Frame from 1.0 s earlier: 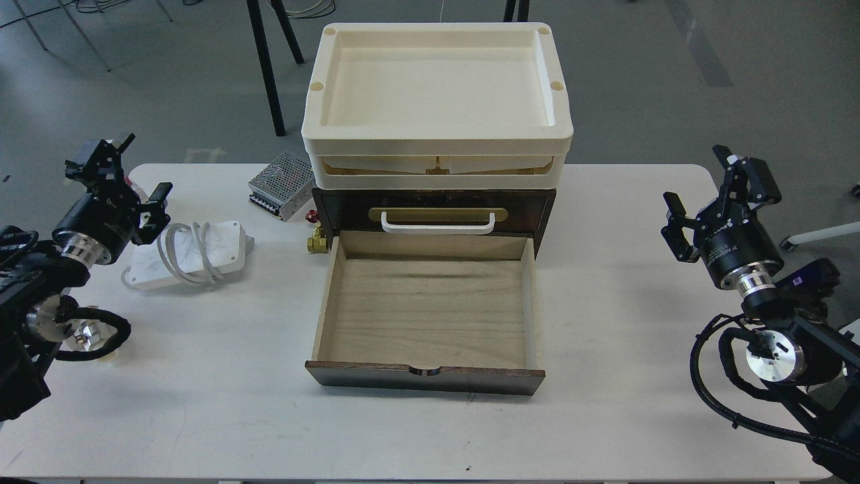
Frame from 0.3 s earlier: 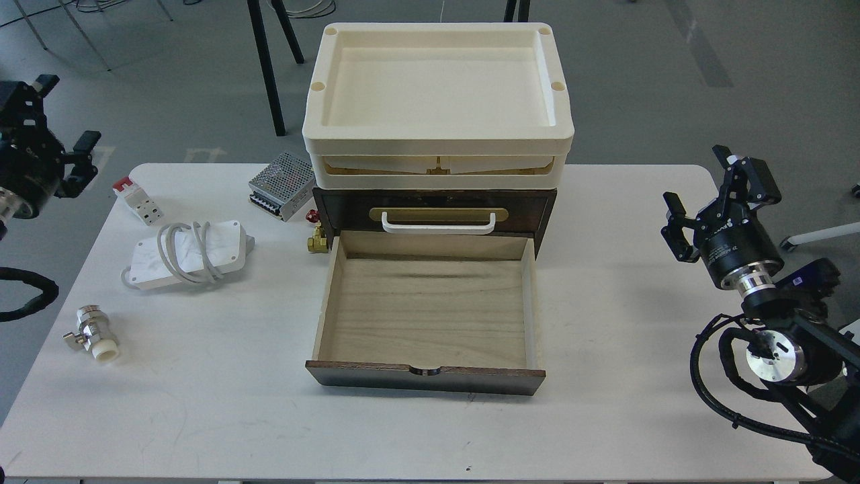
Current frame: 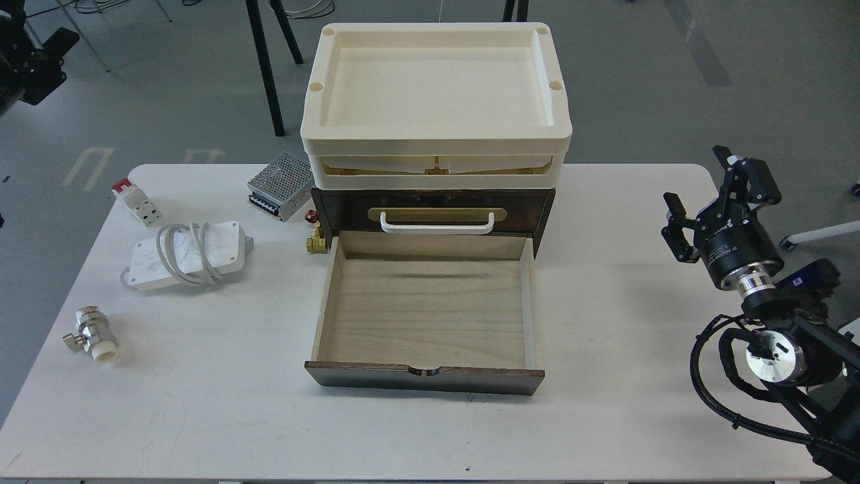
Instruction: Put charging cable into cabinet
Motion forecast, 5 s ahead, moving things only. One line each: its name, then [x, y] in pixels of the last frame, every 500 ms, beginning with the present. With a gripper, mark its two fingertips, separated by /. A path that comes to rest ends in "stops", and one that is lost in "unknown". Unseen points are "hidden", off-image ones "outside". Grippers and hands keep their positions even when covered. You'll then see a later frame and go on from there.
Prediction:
white power strip with coiled cable: [188, 254] [188, 254] [188, 254] [188, 254] [188, 254] [189, 257] [167, 234] [94, 161] hidden hidden [517, 56]
robot's left gripper: outside/[76, 47] [206, 49]/[163, 53] [189, 188]/[141, 178] [184, 248]/[139, 252] [199, 252]/[154, 260] [191, 265]/[181, 266] [184, 257]/[183, 257] [91, 179]/[89, 180] outside outside outside

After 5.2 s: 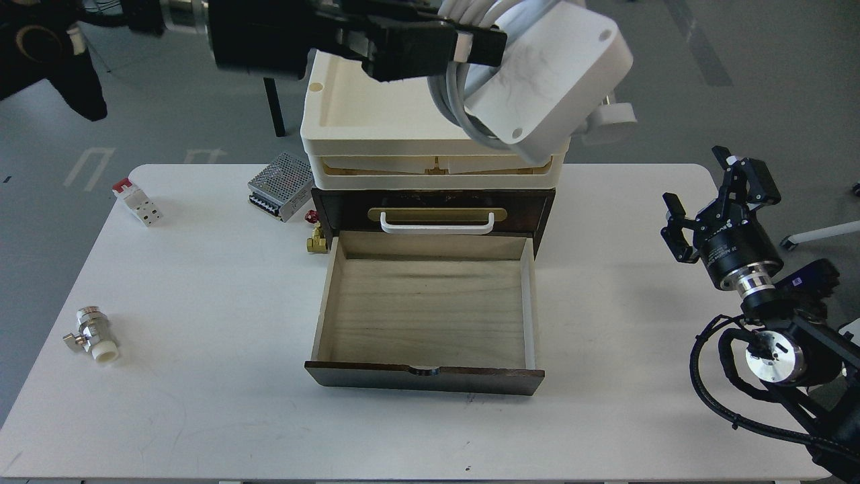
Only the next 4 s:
white power strip with coiled cable: [517, 56] [463, 229] [448, 292] [444, 289] [427, 302] [419, 308] stops
robot's left gripper: [478, 76]/[477, 75] [437, 232]/[436, 231] [427, 286]/[425, 284] [433, 291]/[430, 290] [423, 299]/[414, 295] [425, 301]/[402, 292] [410, 262]/[383, 253] [290, 240]/[267, 257] [211, 173]/[229, 221]

